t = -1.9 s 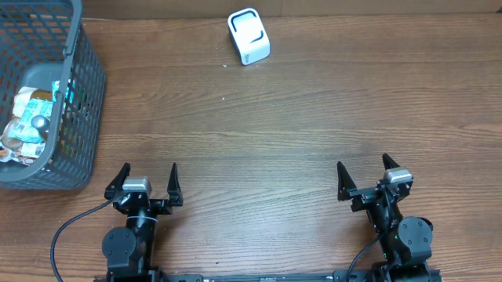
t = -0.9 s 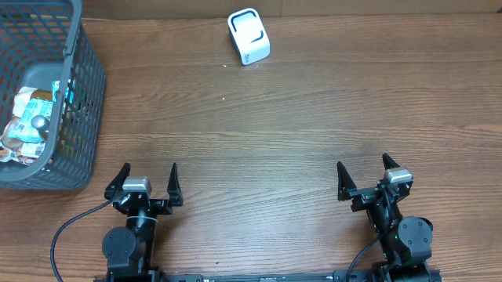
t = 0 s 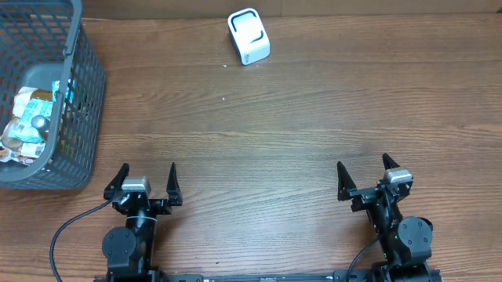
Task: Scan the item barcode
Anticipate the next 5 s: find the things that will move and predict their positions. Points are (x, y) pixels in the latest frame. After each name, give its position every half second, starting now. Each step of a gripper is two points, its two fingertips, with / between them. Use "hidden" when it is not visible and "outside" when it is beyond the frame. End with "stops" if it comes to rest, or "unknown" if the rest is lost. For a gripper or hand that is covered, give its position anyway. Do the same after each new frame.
robot's left gripper: (129, 164)/(171, 164) (128, 164)/(171, 164) (122, 171)/(167, 170) (117, 171)/(164, 170) (117, 133)/(164, 133) (109, 103)/(159, 104) (86, 83)/(142, 84) (35, 73)/(102, 67) (22, 75)/(90, 66) (16, 75)/(85, 65) outside/(66, 55)

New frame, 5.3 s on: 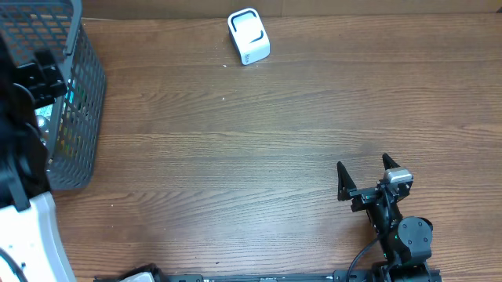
yellow bottle with silver cap: (49, 132) (49, 132) (49, 132) (49, 132) (49, 132) (37, 116) (16, 73) (57, 82) (110, 102) (163, 121) (214, 133)
robot's left gripper: outside/(35, 57) outside/(12, 92) (14, 132)/(54, 116) (30, 136)/(63, 121) (48, 131)/(61, 125) (18, 108)/(31, 101) outside (33, 73)/(47, 66) (96, 101)/(107, 94) (147, 112)/(159, 108) (202, 120)/(216, 119)

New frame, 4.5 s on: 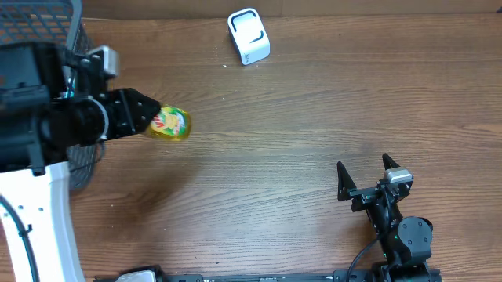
yellow bottle with silver cap: (163, 121) (214, 133) (254, 151) (270, 158) (274, 158) (277, 160) (280, 162) stops
robot's left gripper: (147, 112)/(159, 108) (202, 120)/(216, 119) (245, 143)/(258, 143) (263, 145)/(275, 145) (265, 148)/(277, 148) (267, 148)/(280, 147) (272, 152)/(284, 152) (263, 153)/(297, 153) (274, 116)/(299, 118) (217, 114)/(217, 114) (166, 90)/(166, 90)

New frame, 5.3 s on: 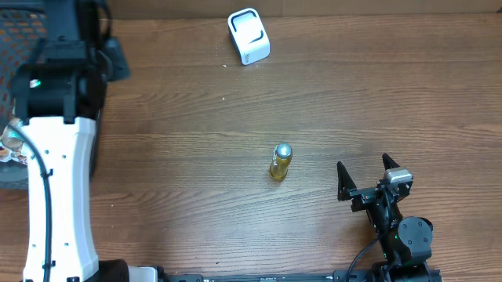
white jar with green lid: hidden (64, 94) (64, 94) (64, 94) (64, 94) (64, 94) (64, 94) (53, 90) (43, 63) (95, 78) (167, 110)
robot's left gripper: (84, 60)/(107, 53) outside/(29, 44) (5, 90)/(43, 69) (40, 101)/(75, 88) (54, 105)/(86, 95) (59, 106)/(84, 98) (59, 104)/(78, 99) (52, 101)/(70, 93) outside/(4, 33) (71, 78)/(92, 63) (152, 104)/(174, 95)

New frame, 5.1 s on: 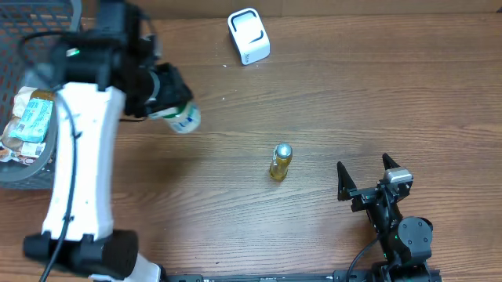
white jar with green lid: (180, 116) (222, 127) (247, 130) (250, 130) (249, 137) (249, 142) (250, 142) (252, 142) (253, 142) stops
robot's left gripper: (166, 105)/(188, 98) (210, 115)/(232, 111) (236, 120)/(257, 118) (239, 118)/(260, 117) (240, 122)/(259, 121) (239, 130)/(258, 129) (239, 131)/(257, 130) (239, 130)/(257, 130) (244, 129)/(263, 128) (243, 130)/(267, 130) (238, 132)/(269, 132)

